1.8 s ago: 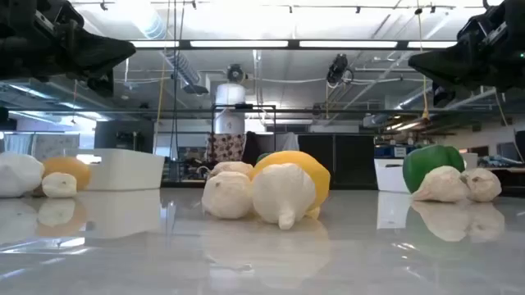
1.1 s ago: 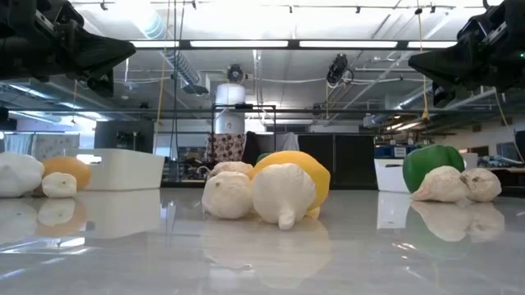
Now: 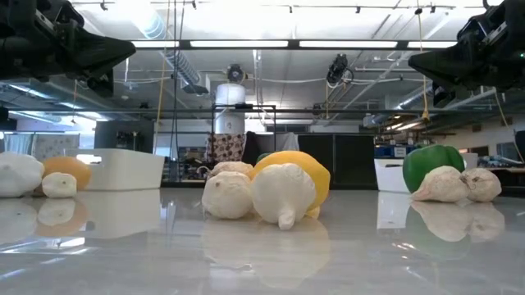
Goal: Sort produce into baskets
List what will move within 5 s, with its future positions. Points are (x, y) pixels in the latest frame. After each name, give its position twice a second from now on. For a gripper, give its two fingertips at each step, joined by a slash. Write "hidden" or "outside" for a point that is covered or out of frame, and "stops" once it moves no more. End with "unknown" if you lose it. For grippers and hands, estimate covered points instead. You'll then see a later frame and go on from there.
green bell pepper: (268, 170) (268, 170) (268, 170) (268, 170) (268, 170) (268, 170) (268, 170) (268, 170) (268, 169) (266, 162) (238, 150)
robot's left gripper: (134, 48)/(133, 46) (133, 27)/(131, 24) (143, 48)/(143, 43) (181, 74)/(184, 59) (228, 107)/(244, 82) (250, 129)/(268, 112) (259, 148)/(283, 140) (259, 157)/(283, 152) (259, 172)/(284, 170) (262, 179)/(281, 178) (233, 148)/(249, 150)
robot's right gripper: (410, 62)/(408, 65) (409, 62)/(408, 65) (408, 53)/(408, 57) (393, 38)/(393, 42) (348, 6)/(348, 30) (358, 33)/(367, 56) (369, 46)/(379, 63) (369, 46)/(379, 63) (370, 45)/(379, 62) (369, 45)/(378, 62) (366, 44)/(375, 60)

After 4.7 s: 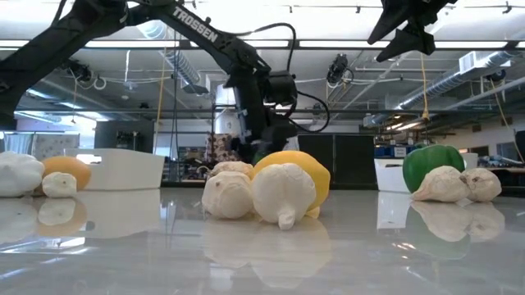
green bell pepper: (265, 160) (220, 143) (175, 126) (153, 127) (138, 133) (135, 146) (135, 147) hidden hidden hidden hidden
robot's left gripper: (254, 177)/(273, 176) (217, 128)/(234, 129) (161, 124)/(181, 125) (138, 135)/(162, 138) (124, 137)/(151, 139) (122, 151)/(148, 154) (120, 150)/(147, 154) (118, 144)/(146, 149) (165, 96)/(184, 93) (205, 77)/(222, 68) (184, 130)/(201, 121)
robot's right gripper: (369, 45)/(378, 62) (366, 44)/(375, 60) (364, 49)/(374, 65) (359, 43)/(368, 61) (359, 46)/(368, 62) (360, 47)/(369, 64) (359, 47)/(369, 64) (359, 45)/(370, 63) (352, 39)/(363, 58) (345, 49)/(355, 68) (347, 40)/(357, 60)

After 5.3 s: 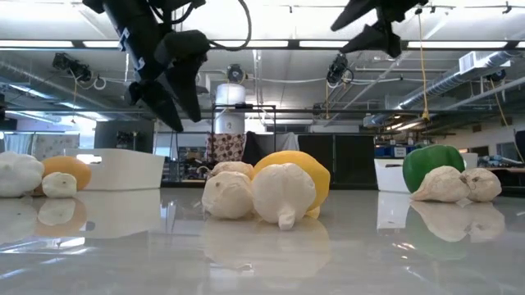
green bell pepper: (433, 171) (433, 171) (433, 171) (433, 171) (426, 166) (391, 137) (356, 108) (327, 84) (322, 76) (315, 68) (311, 60)
robot's left gripper: (181, 132)/(198, 123) (171, 173)/(181, 169) (251, 142)/(266, 120) (256, 129)/(272, 111) (241, 139)/(255, 126) (235, 141)/(248, 133) (247, 134)/(255, 120) (281, 104)/(285, 76) (304, 71)/(304, 43) (309, 69)/(309, 36) (309, 64)/(308, 28)
robot's right gripper: (331, 32)/(339, 54) (329, 45)/(338, 70) (404, 69)/(416, 84) (433, 111)/(444, 113) (415, 134)/(440, 137) (417, 169)/(445, 172) (366, 128)/(377, 144) (326, 71)/(330, 97) (322, 60)/(323, 92) (315, 54)/(317, 88) (309, 48)/(314, 84)

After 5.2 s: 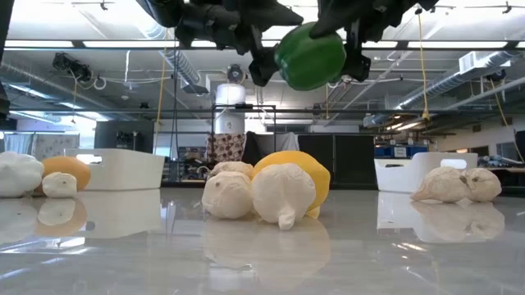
green bell pepper: (310, 57) (309, 57) (303, 56) (249, 86) (194, 116) (154, 125) (124, 135) hidden hidden hidden hidden
robot's left gripper: (308, 55)/(301, 12) (308, 60)/(301, 12) (303, 75)/(300, 30) (294, 79)/(294, 42) (184, 121)/(201, 110) (127, 112)/(152, 112) (97, 133)/(128, 138) (96, 135)/(129, 140) (136, 110)/(162, 110) (188, 94)/(205, 83) (216, 86)/(229, 71)
robot's right gripper: (309, 43)/(313, 80) (306, 43)/(312, 81) (301, 40)/(308, 77) (310, 42)/(318, 86) (339, 82)/(352, 113) (346, 101)/(359, 131) (337, 93)/(349, 128) (338, 91)/(350, 127) (326, 78)/(334, 115) (327, 83)/(334, 102) (397, 132)/(405, 137)

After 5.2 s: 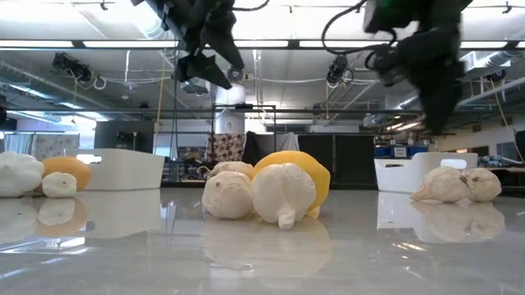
orange-yellow citrus fruit: (64, 175) (64, 175) (64, 175) (64, 175) (64, 175) (64, 175) (67, 174) (86, 173) (135, 156) (199, 127) (248, 142)
robot's left gripper: (230, 88)/(242, 69) (246, 131)/(256, 114) (251, 141)/(264, 125) (189, 144)/(188, 139) (115, 129)/(111, 122) (81, 140)/(69, 132) (56, 158)/(47, 157) (58, 182)/(53, 182) (96, 181)/(96, 177) (184, 142)/(186, 122) (206, 116)/(207, 89)
robot's right gripper: (436, 128)/(441, 135) (509, 107)/(508, 119) (416, 99)/(417, 110) (325, 118)/(330, 128) (281, 123)/(289, 133) (285, 121)/(292, 132) (287, 119)/(294, 130) (288, 117)/(295, 129) (289, 117)/(296, 129) (272, 96)/(275, 110) (254, 61)/(250, 74)

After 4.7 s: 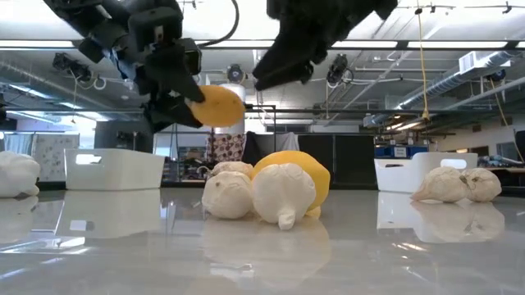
orange-yellow citrus fruit: (215, 106) (270, 166) (310, 174) hidden hidden (272, 175) (267, 175) (250, 175) (249, 175) (234, 175) (228, 175)
small yellow lemon: hidden hidden hidden hidden hidden hidden hidden (331, 141) (392, 135) (407, 139) hidden
robot's left gripper: (201, 125)/(202, 100) (205, 121)/(207, 97) (213, 146)/(219, 122) (216, 163)/(224, 139) (213, 170)/(228, 147) (213, 171)/(227, 148) (207, 175)/(221, 154) (202, 179)/(215, 159) (202, 179)/(216, 159) (202, 179)/(216, 159) (209, 172)/(218, 148)
robot's right gripper: (255, 76)/(257, 87) (260, 75)/(262, 91) (354, 129)/(334, 149) (293, 119)/(296, 134) (295, 140)/(320, 154) (290, 169)/(320, 183) (297, 185)/(317, 194) (326, 136)/(342, 144) (390, 138)/(408, 140) (399, 149)/(418, 150) (393, 148)/(419, 150)

